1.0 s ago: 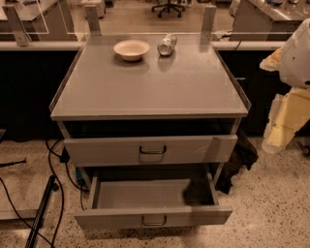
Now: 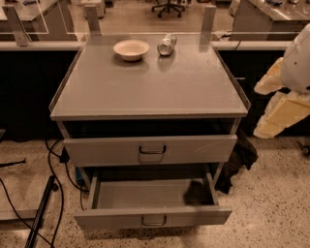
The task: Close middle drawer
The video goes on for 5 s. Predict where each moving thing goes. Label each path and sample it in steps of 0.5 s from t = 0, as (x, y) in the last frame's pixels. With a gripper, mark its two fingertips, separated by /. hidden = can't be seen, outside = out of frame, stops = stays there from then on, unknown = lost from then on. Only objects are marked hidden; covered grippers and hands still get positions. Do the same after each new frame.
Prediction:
robot gripper: (256, 90)/(258, 134) (251, 128)/(252, 153) (246, 166)/(246, 172) (246, 182)/(246, 188) (246, 198)/(246, 204) (242, 215)/(243, 220) (232, 233)/(232, 237) (229, 232)/(229, 237) (221, 231)/(221, 235) (214, 227)/(215, 231) (206, 223)/(208, 228)

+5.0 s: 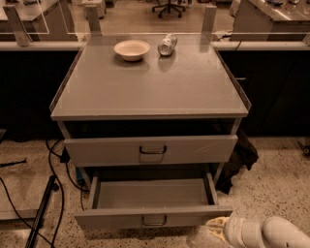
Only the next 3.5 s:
grey drawer with black handle: (153, 198) (153, 193) (153, 189) (152, 184) (152, 175) (152, 169) stops
robot gripper: (206, 223)/(208, 228) (201, 217)/(202, 221) (196, 211)/(197, 215) (191, 204)/(191, 208) (187, 195)/(187, 199) (183, 188)/(183, 191) (181, 187)/(181, 190) (181, 187)/(181, 190)

